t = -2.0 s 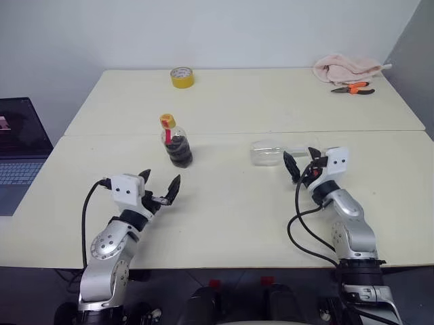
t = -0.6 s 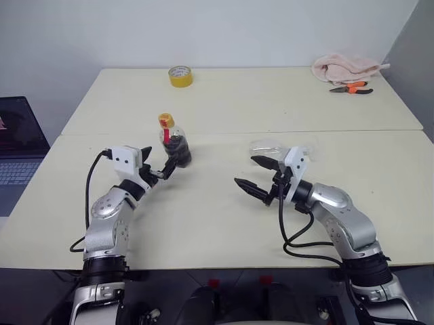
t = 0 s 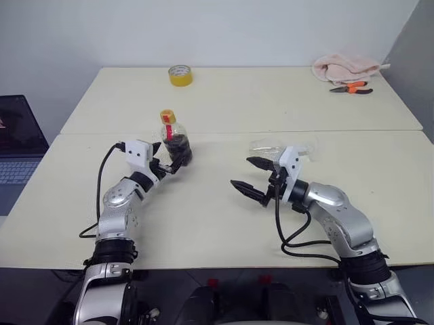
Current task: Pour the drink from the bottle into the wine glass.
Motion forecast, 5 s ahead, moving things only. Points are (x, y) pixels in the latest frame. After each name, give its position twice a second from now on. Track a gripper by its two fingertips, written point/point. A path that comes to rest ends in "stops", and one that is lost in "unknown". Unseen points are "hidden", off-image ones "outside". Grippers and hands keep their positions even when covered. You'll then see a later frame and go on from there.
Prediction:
plastic bottle of dark drink: (176, 140) (176, 140) (179, 141) (200, 148) (221, 156) (225, 158) (227, 159) (229, 159) (229, 159) (232, 163) (235, 169)
yellow bottle cap: (167, 116) (168, 117) (174, 118) (196, 125) (220, 133) (225, 135) (229, 135) (231, 135) (231, 135) (234, 139) (237, 145)
left gripper: (161, 142)/(186, 149) (167, 136)/(193, 143) (173, 135)/(195, 140) (193, 141)/(214, 147) (216, 150)/(234, 156) (219, 152)/(237, 159) (221, 154)/(239, 160) (222, 154)/(241, 161) (222, 154)/(241, 161) (225, 158)/(243, 167) (228, 162)/(245, 174)
right gripper: (231, 180)/(246, 158) (230, 181)/(245, 159) (231, 179)/(248, 158) (237, 133)/(261, 115) (216, 135)/(238, 115) (214, 139)/(238, 121) (214, 140)/(237, 123) (218, 137)/(230, 129) (216, 133)/(228, 125) (220, 141)/(228, 131) (224, 150)/(227, 137)

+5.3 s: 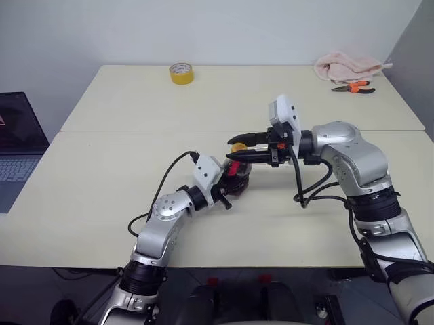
plastic bottle of dark drink: (237, 172) (237, 176) (235, 175) (232, 169) (230, 165) (231, 165) (232, 165) (234, 164) (230, 162) (226, 161) (226, 161)
yellow bottle cap: (239, 149) (239, 155) (235, 153) (231, 147) (230, 142) (231, 141) (234, 142) (238, 141) (233, 139) (229, 137) (229, 136)
left gripper: (229, 165)/(247, 179) (232, 169)/(249, 183) (230, 168)/(247, 182) (227, 163)/(244, 174) (224, 159)/(242, 169) (224, 159)/(243, 169) (225, 160)/(244, 170) (226, 160)/(244, 170) (221, 159)/(239, 168) stops
right gripper: (227, 156)/(227, 142) (227, 170)/(224, 145) (226, 144)/(233, 114) (213, 125)/(234, 103) (204, 128)/(228, 110) (203, 130)/(226, 113) (210, 134)/(232, 116) (221, 139)/(245, 123) (240, 146)/(263, 130) (229, 145)/(251, 128) (210, 140)/(233, 124)

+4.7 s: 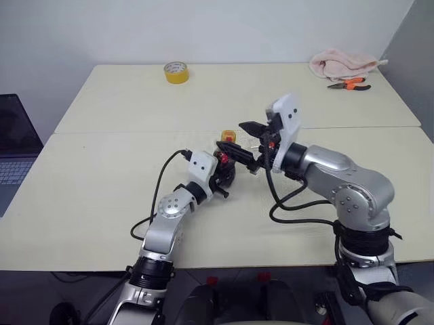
plastic bottle of dark drink: (226, 161) (227, 161) (227, 161) (227, 161) (221, 158) (212, 155) (193, 146) (151, 142) (131, 142) (133, 142) (136, 142)
yellow bottle cap: (229, 137) (230, 136) (230, 136) (231, 135) (230, 143) (226, 153) (224, 161) stops
left gripper: (217, 158)/(235, 167) (218, 157)/(237, 167) (218, 157)/(237, 167) (218, 157)/(237, 167) (212, 154)/(231, 163) (202, 151)/(223, 159) (182, 143)/(205, 149) (143, 142)/(167, 147) (123, 145)/(149, 147) (122, 154)/(150, 153) (129, 164)/(156, 163)
right gripper: (216, 142)/(239, 125) (206, 138)/(230, 123) (205, 132)/(229, 118) (209, 127)/(233, 118) (220, 126)/(239, 119) (232, 123)/(246, 118) (248, 119)/(258, 116) (254, 119)/(264, 116) (257, 121)/(267, 117) (255, 123)/(264, 119) (259, 126)/(269, 121)

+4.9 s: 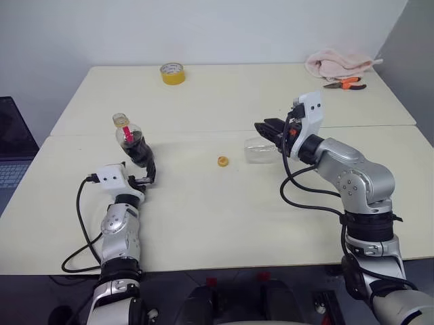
clear wine glass: (275, 150) (275, 150) (275, 150) (275, 150) (275, 150) (259, 133) (242, 117) (232, 116) (232, 131) (235, 140) (241, 147)
left gripper: (124, 162)/(151, 159) (148, 175)/(174, 176) (210, 176)/(231, 194) (218, 175)/(239, 192) (216, 177)/(238, 194) (213, 175)/(235, 192) (210, 173)/(232, 189) (198, 173)/(221, 189) (188, 176)/(211, 191) (189, 175)/(212, 190) (190, 172)/(214, 187)
right gripper: (254, 123)/(264, 119) (278, 137)/(288, 131) (284, 154)/(296, 134) (289, 158)/(290, 134) (284, 157)/(283, 137) (265, 149)/(267, 135) (246, 141)/(251, 132) (232, 142)/(239, 138) (229, 152)/(237, 150) (232, 159)/(240, 156) (234, 166)/(243, 161)

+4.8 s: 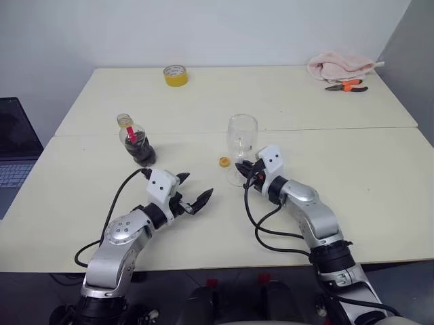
plastic bottle of dark drink: (136, 142) (136, 142) (136, 142) (136, 142) (136, 142) (143, 139) (147, 137) (146, 137) (145, 138) (155, 132) (183, 117)
left gripper: (190, 173)/(213, 188) (191, 171)/(214, 186) (193, 168)/(216, 184) (194, 167)/(217, 182) (180, 175)/(203, 190) (141, 169)/(168, 177) (124, 154)/(154, 159) (128, 139)/(157, 144) (132, 135)/(159, 139) (145, 128)/(167, 133) (173, 114)/(193, 122)
right gripper: (235, 163)/(243, 160) (232, 169)/(242, 163) (229, 176)/(242, 165) (227, 181)/(242, 166) (256, 183)/(271, 163) (271, 167)/(281, 134) (272, 162)/(279, 124) (268, 166)/(274, 128) (265, 164)/(272, 126) (266, 162)/(274, 125) (270, 160)/(280, 124)

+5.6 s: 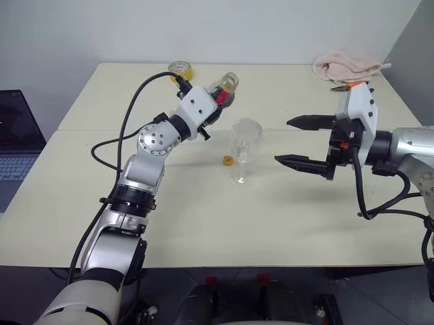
plastic bottle of dark drink: (217, 99) (215, 95) (214, 99) (213, 97) (213, 99) (214, 100) (214, 99) (214, 96) (216, 88) stops
left gripper: (206, 96)/(224, 108) (209, 86)/(220, 104) (210, 87)/(213, 106) (210, 84)/(208, 104) (213, 86)/(206, 106) (215, 87)/(205, 106) (216, 87)/(205, 106) (218, 83)/(206, 102) (220, 74)/(207, 94) stops
right gripper: (275, 157)/(286, 123) (276, 157)/(289, 122) (279, 153)/(293, 119) (280, 153)/(295, 119) (282, 153)/(297, 120) (282, 152)/(298, 120) (283, 151)/(299, 118) (282, 150)/(299, 118) (280, 151)/(297, 118) stops

